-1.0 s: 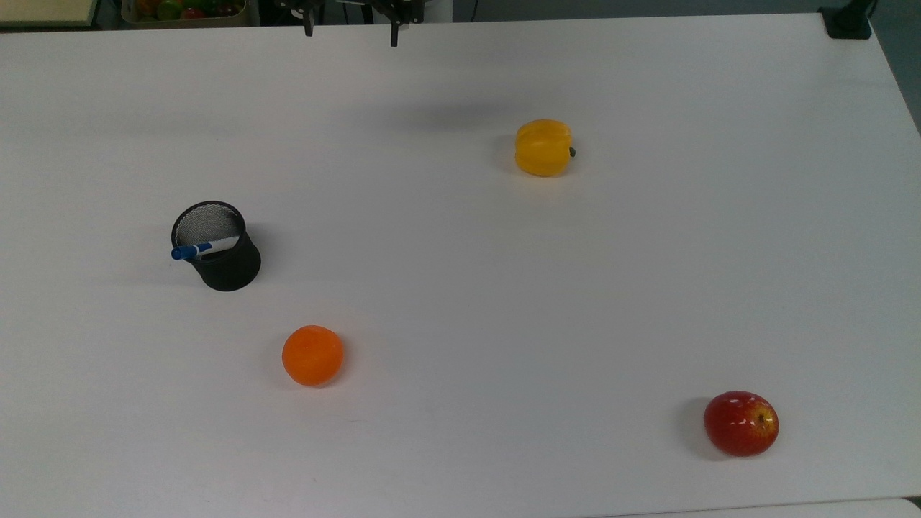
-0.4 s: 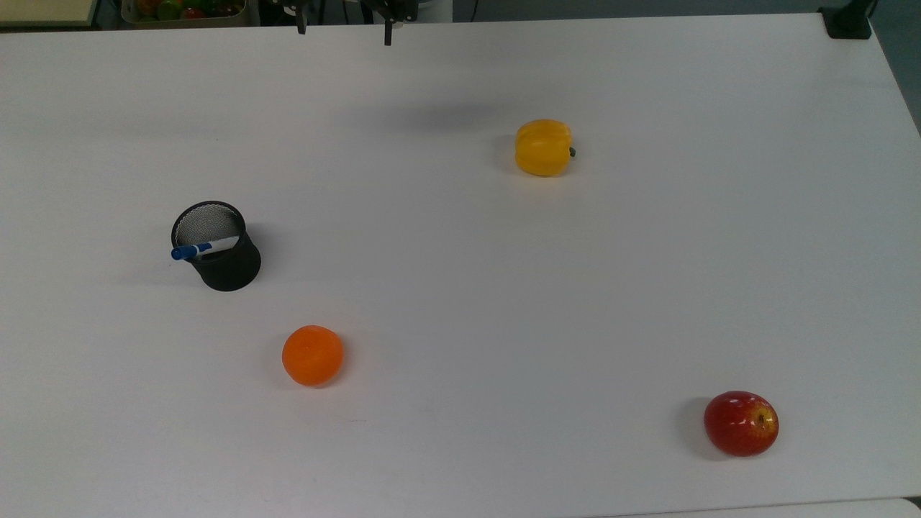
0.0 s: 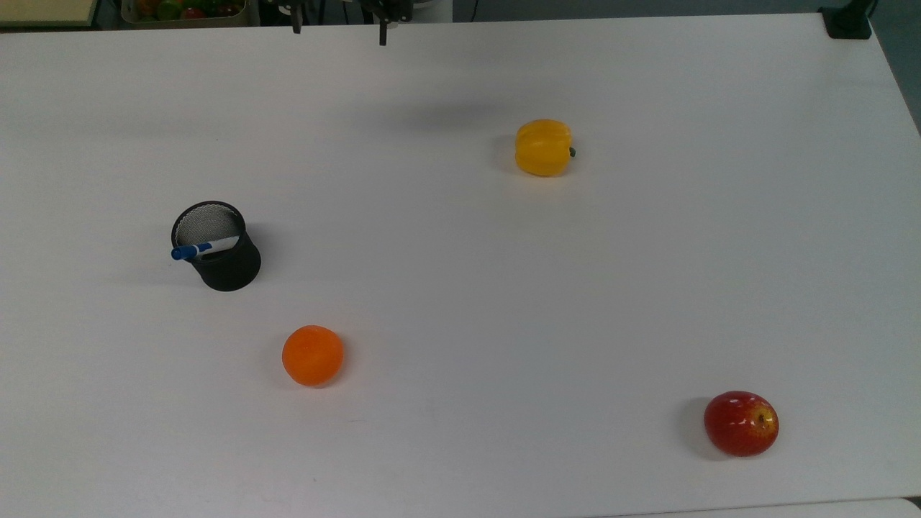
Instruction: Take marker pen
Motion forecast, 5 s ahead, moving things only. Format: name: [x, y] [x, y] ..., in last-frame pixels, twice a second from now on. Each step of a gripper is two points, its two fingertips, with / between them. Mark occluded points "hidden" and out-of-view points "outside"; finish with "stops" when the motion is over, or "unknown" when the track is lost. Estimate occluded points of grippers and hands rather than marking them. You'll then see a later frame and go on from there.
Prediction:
blue and white marker pen: [206, 248] [206, 248] [206, 248] [206, 248] [206, 248] [206, 248] [203, 247] [197, 245] [174, 225] [231, 205] [355, 178]
gripper: [302, 31]/[380, 42] [226, 22]/[301, 41] [166, 86]/[238, 109] [154, 176]/[215, 203] [148, 232]/[197, 258] [157, 249]/[185, 265] [168, 257]/[184, 266] [168, 259]/[179, 266] [134, 232]/[145, 239] [177, 211]/[190, 217] [345, 201]/[359, 206]

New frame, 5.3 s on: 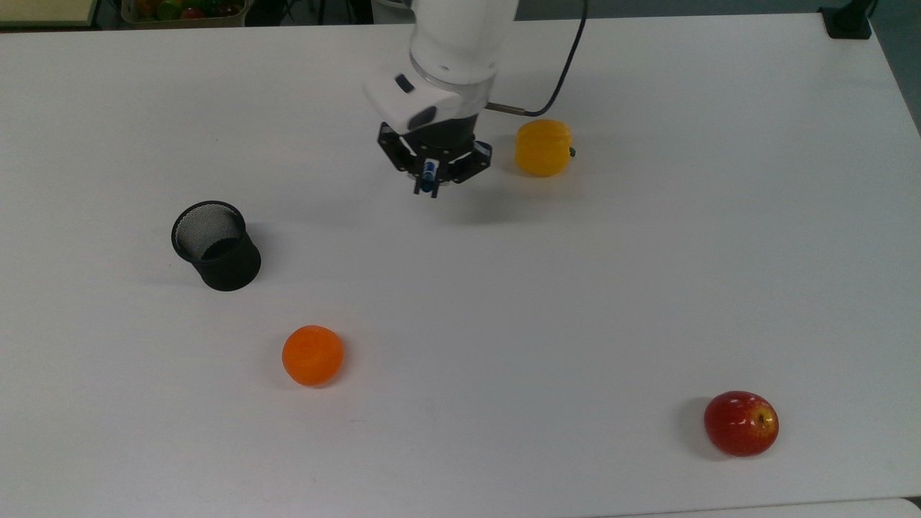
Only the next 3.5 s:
blue and white marker pen: [433, 160] [450, 169] [445, 187] [448, 187] stops
gripper: [416, 193]/[429, 196] [445, 204]/[457, 205] [434, 207]/[471, 210] [410, 164]/[477, 171] [364, 50]/[439, 56] [346, 9]/[423, 17] [347, 14]/[423, 23] [347, 25]/[424, 32]

